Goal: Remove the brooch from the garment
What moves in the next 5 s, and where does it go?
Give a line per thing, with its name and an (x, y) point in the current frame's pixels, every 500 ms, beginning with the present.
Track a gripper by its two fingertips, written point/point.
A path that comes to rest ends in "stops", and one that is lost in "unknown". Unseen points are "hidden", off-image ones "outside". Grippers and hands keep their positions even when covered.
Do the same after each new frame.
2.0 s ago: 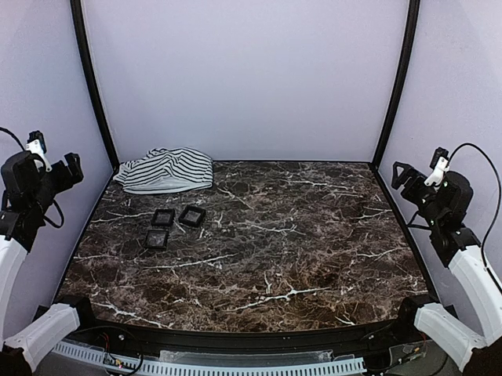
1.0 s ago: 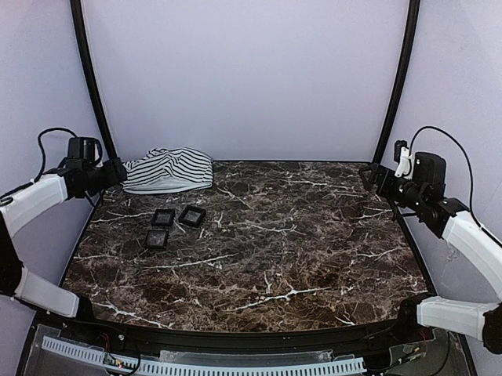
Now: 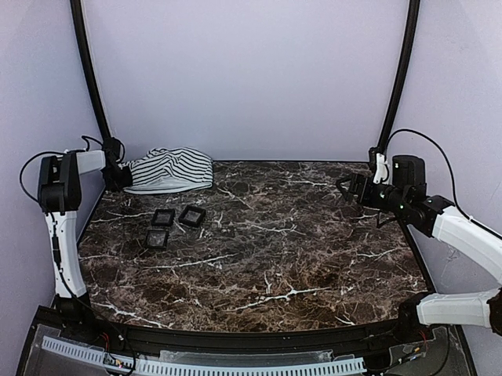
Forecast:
black and white striped tank top: (168, 172) (170, 172) (175, 171) (187, 172) (263, 198) (267, 203) (270, 208) (273, 211) stops
small black square display box: (192, 216) (192, 216) (192, 216) (193, 218) (204, 228) stops
left gripper: (128, 184)/(125, 178) (130, 183)/(128, 179) (154, 176)/(152, 173) (240, 161)/(240, 159) (320, 177)/(320, 174) (283, 185)/(282, 179) (246, 192)/(244, 184) (213, 197)/(212, 190) (202, 201)/(201, 195) (200, 206)/(199, 203) (200, 202)/(199, 199)
right gripper: (346, 200)/(336, 183) (343, 201)/(333, 184) (337, 203)/(327, 186) (330, 206)/(319, 188) (344, 201)/(334, 180) (338, 221)/(330, 204) (332, 241)/(327, 228) (326, 256)/(324, 248) (326, 255)/(326, 249) (327, 251)/(327, 247) (329, 245)/(329, 242)

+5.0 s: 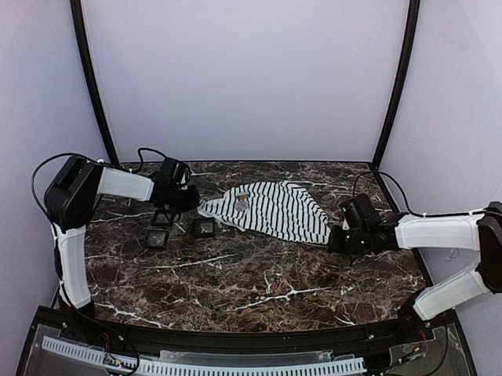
black and white striped tank top: (273, 211) (273, 198) (281, 173) (275, 202) (297, 152) (299, 211) (298, 226) stops
round green and orange brooch: (243, 196) (243, 196) hidden hidden hidden (273, 222) (273, 222) (273, 222) hidden hidden hidden
round pink patterned brooch: (242, 205) (242, 204) hidden hidden hidden (271, 236) (271, 236) (271, 236) (271, 236) hidden hidden
left gripper: (199, 204)/(198, 201) (203, 164)/(203, 161) (192, 112)/(192, 109) (198, 126)/(198, 123) (207, 111)/(206, 108) (218, 210)/(218, 205) (198, 214)/(197, 209) (171, 192)/(170, 187) (155, 180)/(155, 175) (151, 178)/(150, 173) (150, 177)/(149, 172)
right gripper: (329, 248)/(329, 244) (339, 200)/(339, 197) (374, 141)/(374, 138) (365, 146)/(365, 142) (387, 133)/(389, 130) (399, 192)/(394, 175) (359, 228)/(352, 213) (307, 256)/(300, 245) (270, 271)/(263, 262) (269, 267)/(263, 260) (270, 269)/(266, 264)

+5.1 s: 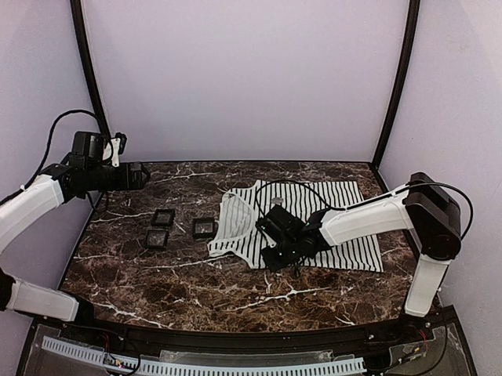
black and white striped tank top: (298, 226) (298, 229) (295, 247) (295, 257) (295, 258) (295, 258) (297, 257) (300, 256) stops
round pale pink brooch: (277, 201) (276, 203) (271, 221) (270, 232) hidden hidden hidden hidden hidden hidden hidden
round green and orange brooch: hidden hidden (271, 248) (273, 260) (273, 260) (273, 260) (274, 259) (275, 256) (278, 253) stops
round pink patterned brooch: hidden (269, 240) (271, 264) (274, 277) (275, 277) (275, 277) (275, 276) (275, 273) (276, 270) stops
left gripper: (150, 177)/(149, 172) (150, 177)/(149, 172) (150, 177)/(149, 172) (153, 179)/(152, 175) (182, 163)/(181, 159) (178, 167)/(177, 163) stops
right gripper: (271, 269)/(267, 265) (275, 275)/(272, 272) (285, 303)/(281, 299) (282, 298)/(275, 288) (269, 242)/(262, 234) (265, 241)/(257, 234) (264, 240)/(260, 236) (266, 238)/(263, 235) (272, 237)/(269, 234) (277, 234)/(274, 231) (282, 228)/(279, 226)

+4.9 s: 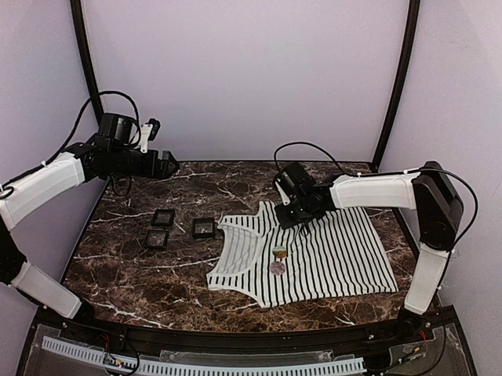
black and white striped tank top: (305, 253) (292, 266) (286, 273) (282, 279) (281, 281) (281, 281) (281, 281) (281, 281) stops
round pale pink brooch: hidden (266, 242) (262, 247) (256, 252) (254, 255) (252, 259) (253, 261) (255, 260) (257, 259) (259, 258) (261, 258)
round green and orange brooch: (280, 251) (270, 267) (266, 276) (264, 283) stops
round pink patterned brooch: (278, 267) (270, 284) (267, 293) (266, 301) stops
left gripper: (180, 168)/(179, 164) (189, 172)/(189, 169) (203, 189)/(202, 185) (217, 209)/(217, 204) (240, 230)/(240, 225) (251, 244)/(251, 238) (252, 256)/(251, 252) (252, 258)/(251, 255) (254, 257)/(253, 254) (256, 257)/(255, 254) (259, 255)/(258, 251)
right gripper: (283, 227)/(281, 225) (270, 236)/(268, 232) (264, 244)/(262, 240) (260, 252)/(259, 248) (256, 257)/(255, 253) (257, 261)/(256, 257) (258, 255)/(257, 251) (259, 255)/(258, 252) (261, 257)/(261, 253) (263, 256)/(263, 253) (266, 255)/(266, 251)

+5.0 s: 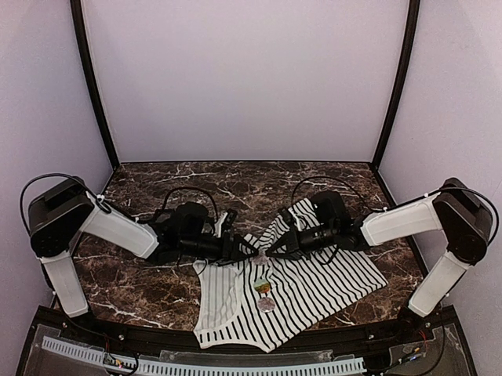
round pale pink brooch: (261, 258) (267, 257) hidden hidden hidden hidden (258, 248) (263, 244) (265, 241) (265, 239) (264, 237)
left gripper: (259, 255)/(258, 251) (258, 258)/(262, 252) (267, 270)/(265, 264) (270, 267)/(268, 261) (271, 267)/(270, 262) (267, 268)/(265, 264) (258, 251)/(257, 248) (262, 246)/(261, 243) (263, 243)/(263, 240) stops
right gripper: (266, 255)/(266, 251) (273, 255)/(273, 251) (272, 249)/(272, 245) (273, 249)/(273, 245) (275, 249)/(275, 245) (282, 244)/(278, 231) (285, 241)/(283, 236) (279, 242)/(278, 237) (272, 246)/(271, 242) stops

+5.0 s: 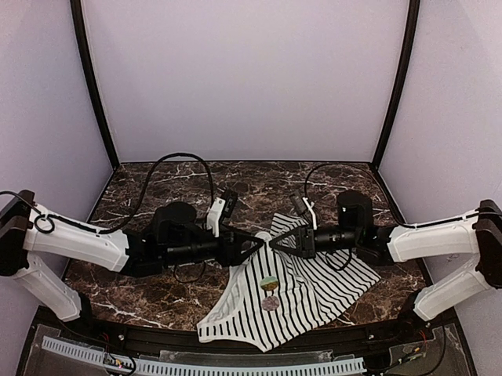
round pale pink brooch: (264, 237) (267, 235) (264, 238) (262, 242) (261, 247) (257, 242) (259, 238) stops
left gripper: (264, 244)/(264, 240) (260, 237)/(260, 233) (261, 243)/(261, 240) (260, 249)/(260, 246) (257, 251)/(257, 247) (254, 246)/(253, 243) (255, 241)/(255, 238) (256, 240)/(256, 237) (256, 239)/(255, 236) stops
right gripper: (270, 245)/(269, 242) (275, 241)/(274, 238) (268, 246)/(268, 243) (267, 249)/(267, 246) (268, 254)/(268, 251) (270, 248)/(270, 243) (265, 249)/(265, 245) (260, 248)/(260, 245) (259, 246)/(258, 243) stops

